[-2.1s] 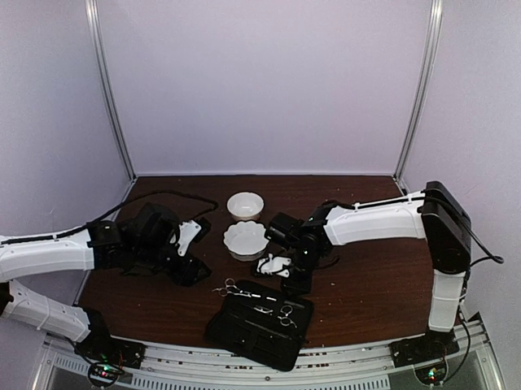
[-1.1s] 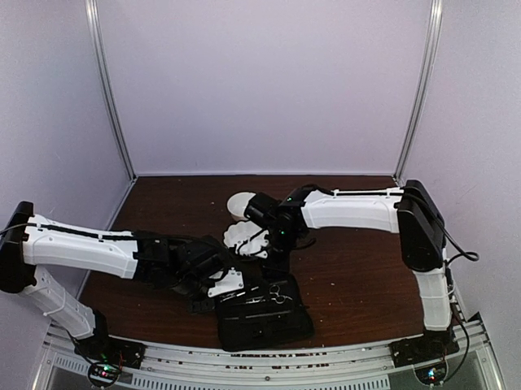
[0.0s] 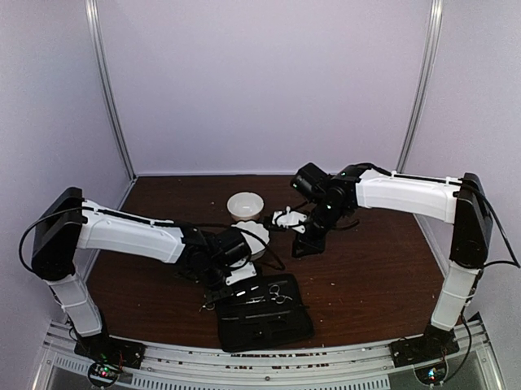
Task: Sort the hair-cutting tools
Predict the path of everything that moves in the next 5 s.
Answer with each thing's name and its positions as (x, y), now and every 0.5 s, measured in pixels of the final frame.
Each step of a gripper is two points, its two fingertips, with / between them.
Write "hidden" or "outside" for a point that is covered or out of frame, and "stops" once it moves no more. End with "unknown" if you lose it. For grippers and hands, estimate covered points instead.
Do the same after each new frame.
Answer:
silver thinning scissors: (228, 297) (228, 297) (234, 292) (240, 287) (242, 285) (247, 286) (252, 286) (255, 286) stops
left gripper: (208, 303)/(220, 298) (214, 302)/(218, 300) (221, 295)/(225, 294) (228, 287)/(232, 287) (229, 285)/(234, 285) (219, 288)/(226, 287) (209, 291)/(219, 288) (212, 292)/(222, 289) (226, 298)/(235, 294) (227, 298)/(237, 294) (224, 293)/(234, 289)
right gripper: (293, 258)/(300, 257) (292, 262)/(299, 261) (293, 262)/(299, 261) (294, 262)/(299, 262) (294, 264)/(300, 263) (294, 267)/(300, 266) (294, 269)/(300, 269) (293, 271)/(299, 270) (293, 272)/(299, 271) (294, 270)/(299, 269) (296, 261)/(303, 261)

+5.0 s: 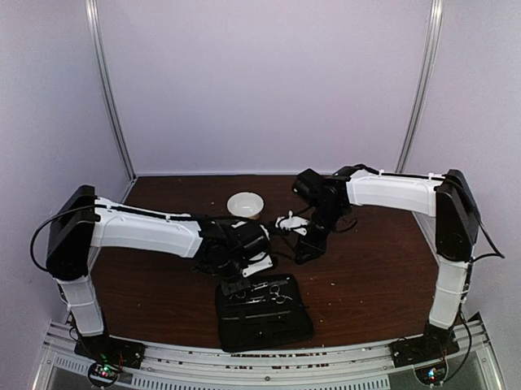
black zippered case: (263, 312) (263, 312) (263, 312) (263, 312) (263, 311) (267, 308) (268, 306) (267, 305) (268, 298) (270, 296) (270, 290)
silver thinning scissors: (257, 287) (257, 287) (257, 287) (257, 287) (259, 286) (268, 281) (271, 279) (271, 277) (271, 272) (271, 278) (274, 267)
silver hair scissors: (265, 298) (265, 298) (265, 298) (265, 298) (265, 298) (272, 295) (274, 294) (274, 293) (274, 286) (276, 284) (277, 279)
left gripper: (225, 296)/(235, 292) (201, 258)/(210, 251) (208, 276)/(214, 271) (215, 288)/(220, 283) (220, 286)/(225, 279) (220, 289)/(230, 275) (220, 291)/(231, 273) (220, 291)/(231, 272) (214, 285)/(228, 264) (201, 274)/(217, 246) (201, 276)/(218, 251)
right gripper: (296, 264)/(301, 263) (308, 214)/(330, 222) (298, 257)/(307, 258) (284, 276)/(290, 276) (285, 275)/(291, 274) (287, 266)/(293, 267) (285, 267)/(291, 267) (283, 271)/(289, 270) (282, 265)/(287, 264) (282, 271)/(289, 271) (294, 315)/(301, 315)

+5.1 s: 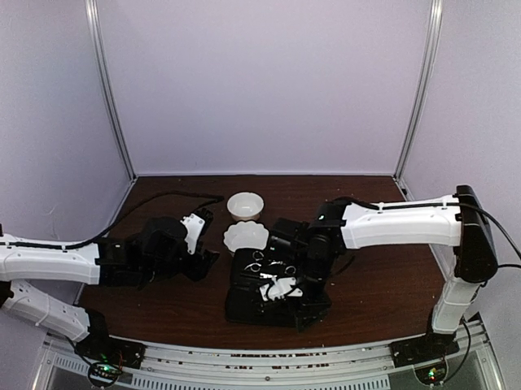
black zippered case: (270, 288) (270, 288) (271, 288) (271, 288) (270, 287) (267, 288) (266, 289) (266, 292) (263, 300) stops
left gripper: (203, 277)/(219, 254) (229, 275)/(237, 254) (231, 273)/(240, 253) (233, 270)/(243, 252) (232, 274)/(241, 253) (229, 276)/(239, 255) (224, 276)/(236, 254) (207, 273)/(223, 248) (204, 280)/(219, 257) (220, 293)/(238, 275) (231, 309)/(253, 300)
right gripper: (298, 329)/(304, 329) (301, 251)/(309, 251) (299, 242)/(305, 243) (296, 234)/(302, 235) (292, 253)/(296, 253) (287, 257)/(292, 258) (284, 259)/(289, 260) (278, 268)/(283, 268) (277, 303)/(285, 304) (294, 310)/(302, 309) (306, 303)/(311, 302)

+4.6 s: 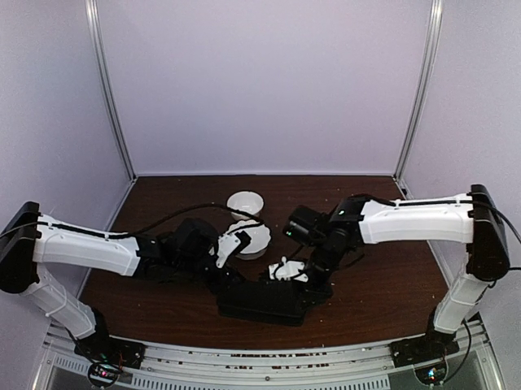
black zippered case: (262, 301) (263, 301) (263, 302) (263, 302) (265, 295) (267, 286) (263, 282) stops
left gripper: (225, 297)/(245, 280) (233, 313)/(256, 307) (235, 322)/(260, 318) (237, 325)/(262, 322) (242, 322)/(265, 317) (247, 317)/(269, 310) (243, 317)/(266, 313) (255, 314)/(277, 312) (265, 313)/(286, 309) stops
right gripper: (300, 309)/(307, 308) (308, 301)/(313, 300) (308, 300)/(313, 299) (307, 300)/(312, 299) (309, 294)/(314, 293) (311, 285)/(317, 285) (304, 277)/(309, 277) (298, 272)/(303, 272) (298, 272)/(303, 272) (301, 274)/(306, 274) (305, 272)/(310, 272)

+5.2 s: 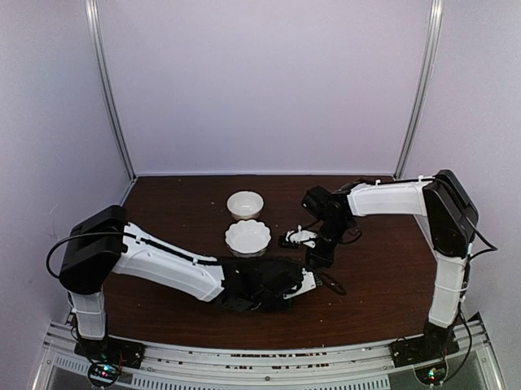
black zippered case: (261, 280) (261, 280) (265, 278) (272, 276) (269, 278) (263, 285) (254, 302) (249, 312) (247, 316) (241, 316) (234, 316)
white scalloped bowl: (247, 239) (247, 239) (247, 239) (247, 239) (247, 239) (243, 240) (237, 241) stops
left gripper: (268, 311)/(289, 307) (268, 311)/(289, 307) (259, 312)/(281, 306) (243, 303)/(263, 293) (235, 299)/(253, 287) (233, 308)/(251, 295) (231, 319)/(251, 304) (228, 304)/(238, 290) (229, 295)/(235, 282) (224, 292)/(229, 279) (218, 292)/(222, 279)
right gripper: (307, 269)/(312, 269) (309, 280)/(314, 280) (309, 291)/(314, 291) (317, 264)/(322, 264) (310, 263)/(315, 264) (295, 265)/(300, 266) (277, 271)/(281, 271) (272, 279)/(277, 279) (269, 283)/(274, 283) (269, 282)/(274, 282) (267, 287)/(272, 288)

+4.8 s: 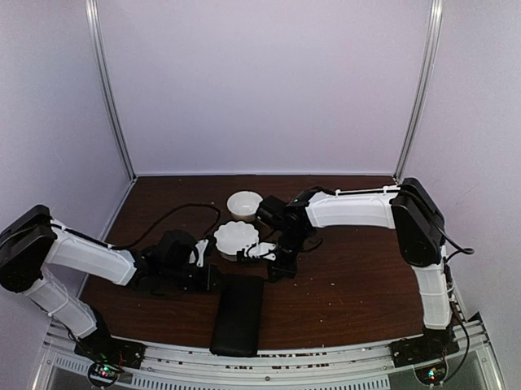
black zippered case: (239, 315) (228, 317) (222, 320) (238, 308) (247, 299) (247, 296) (246, 293) (251, 291) (266, 279) stops
left gripper: (221, 291)/(225, 277) (214, 293)/(217, 280) (211, 300)/(218, 286) (207, 321)/(227, 306) (209, 337)/(237, 322) (223, 342)/(249, 330) (236, 347)/(261, 338) (232, 344)/(256, 333) (224, 316)/(245, 300) (222, 288)/(228, 269) (228, 280)/(231, 261)
right gripper: (269, 281)/(274, 282) (265, 294)/(270, 295) (253, 304)/(259, 304) (262, 290)/(267, 290) (270, 285)/(275, 285) (276, 296)/(282, 296) (283, 308)/(288, 308) (288, 312)/(294, 312) (311, 270)/(315, 270) stops

